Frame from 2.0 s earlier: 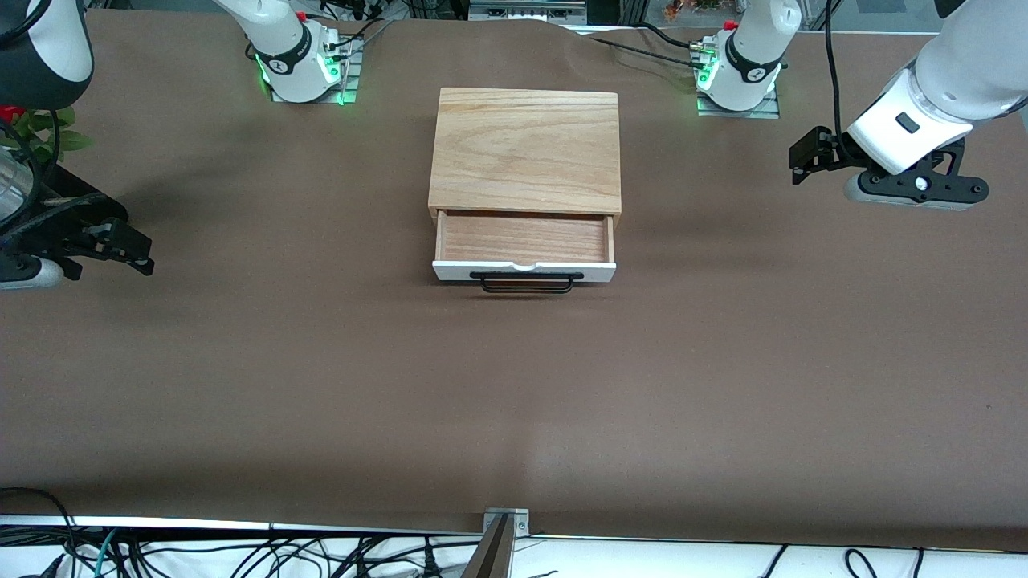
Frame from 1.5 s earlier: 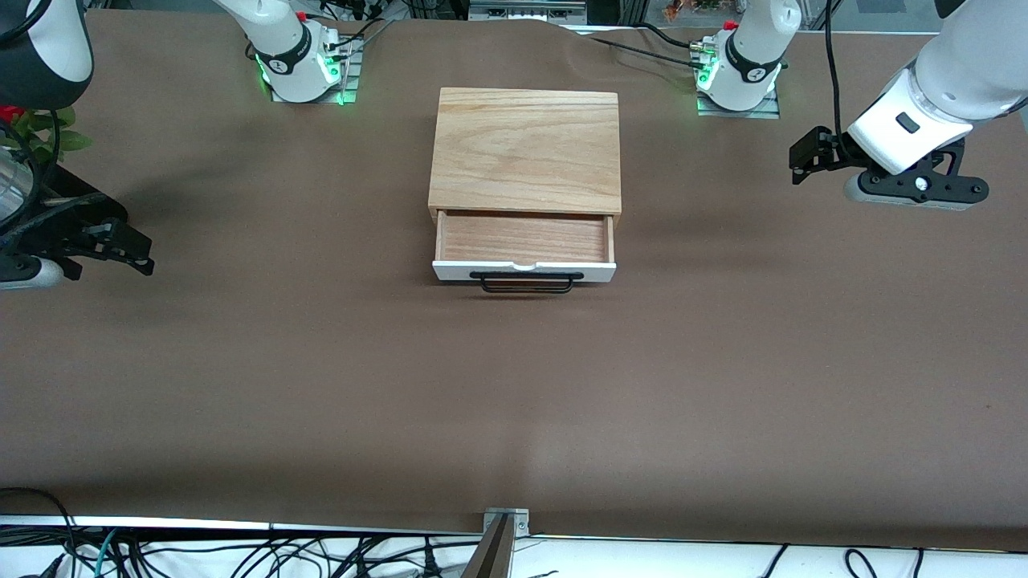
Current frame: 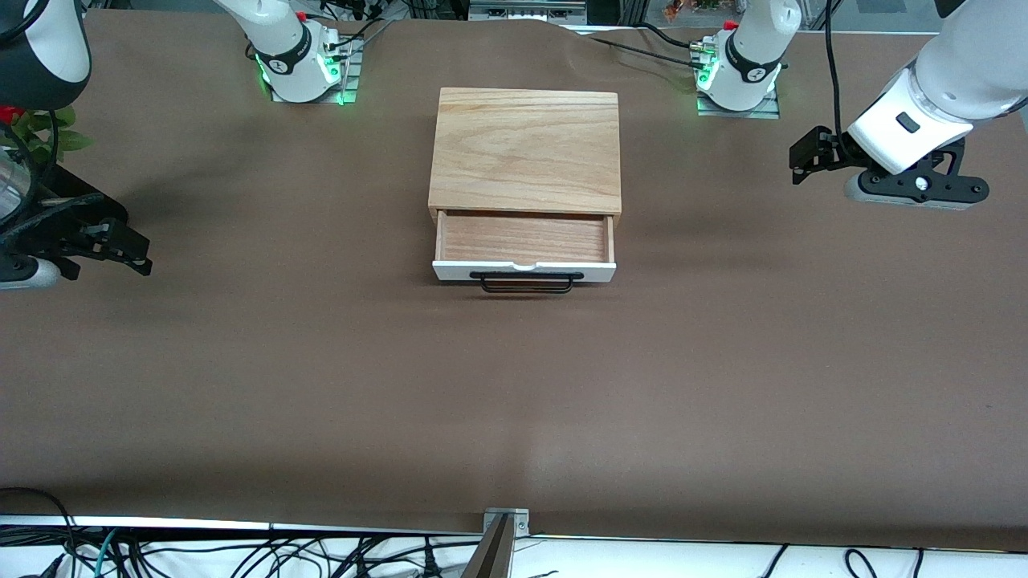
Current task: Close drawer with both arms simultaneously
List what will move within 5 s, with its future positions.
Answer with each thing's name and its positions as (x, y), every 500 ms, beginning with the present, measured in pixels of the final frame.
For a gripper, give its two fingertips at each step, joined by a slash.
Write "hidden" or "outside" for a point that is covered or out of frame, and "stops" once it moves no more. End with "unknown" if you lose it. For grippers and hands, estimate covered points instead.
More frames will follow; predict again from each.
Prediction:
robot's left gripper: (795, 178)/(861, 184) (796, 178)/(861, 184) (796, 178)/(861, 184) (796, 178)/(861, 184) (796, 178)/(861, 184) (735, 172)/(795, 185) (661, 211)/(712, 228) (600, 267)/(646, 284) (573, 282)/(615, 294) (549, 280)/(587, 289) (548, 274)/(586, 282)
robot's right gripper: (81, 275)/(147, 271) (102, 280)/(167, 274) (167, 304)/(228, 293) (233, 334)/(289, 319) (298, 349)/(350, 332) (351, 347)/(397, 331) (394, 342)/(437, 326) (441, 323)/(484, 309) (449, 315)/(492, 301) (451, 306)/(493, 293) (454, 293)/(497, 280)

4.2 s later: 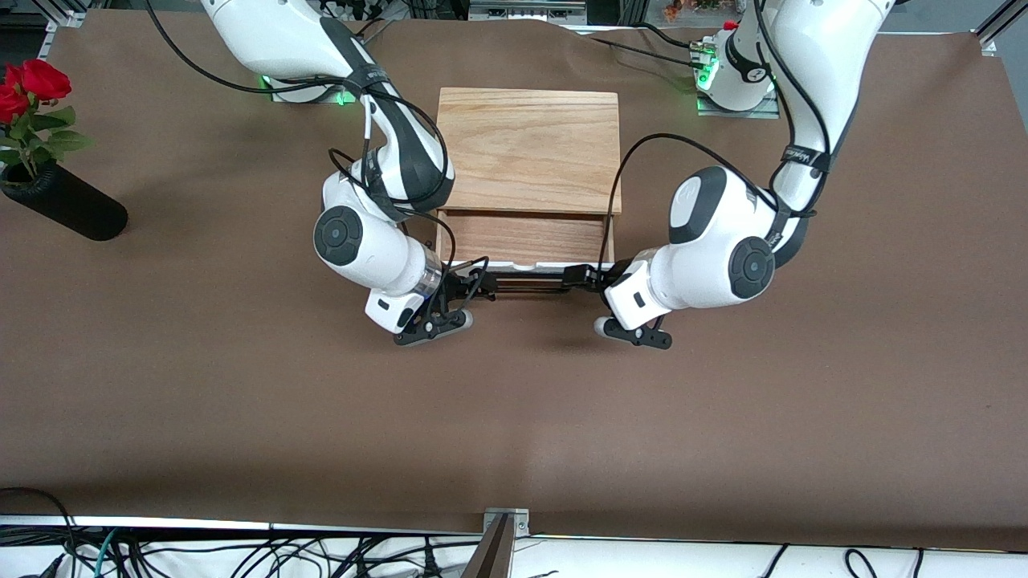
white-fronted wooden drawer with black handle: (525, 228) (525, 228) (525, 225) (525, 223) (525, 216) (525, 207) (525, 195) (525, 183) stops
robot's left gripper: (564, 282)/(604, 293) (549, 279)/(587, 288) (544, 272)/(582, 281) (544, 272)/(582, 280) (544, 267)/(582, 275) (546, 253)/(584, 262) (550, 236)/(588, 245) (552, 229)/(589, 238) (553, 224)/(591, 232) (555, 226)/(593, 234) (595, 240)/(638, 254)
robot's right gripper: (449, 311)/(492, 297) (454, 300)/(497, 287) (454, 291)/(496, 278) (458, 283)/(500, 272) (461, 276)/(503, 266) (466, 265)/(509, 253) (465, 248)/(507, 235) (464, 239)/(507, 226) stops

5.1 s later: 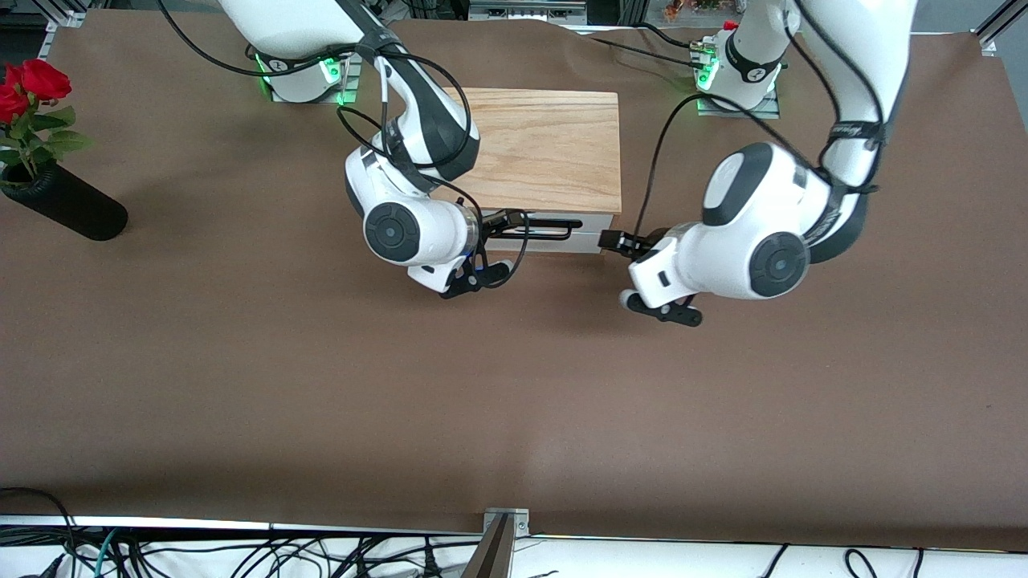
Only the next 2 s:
robot's left gripper: (603, 241)/(646, 255) (656, 227)/(708, 243) (743, 203)/(807, 213) (813, 197)/(877, 197) (808, 181)/(873, 182)
robot's right gripper: (470, 239)/(512, 223) (431, 284)/(475, 265) (358, 325)/(409, 310) (226, 347)/(283, 343) (85, 306)/(157, 306)

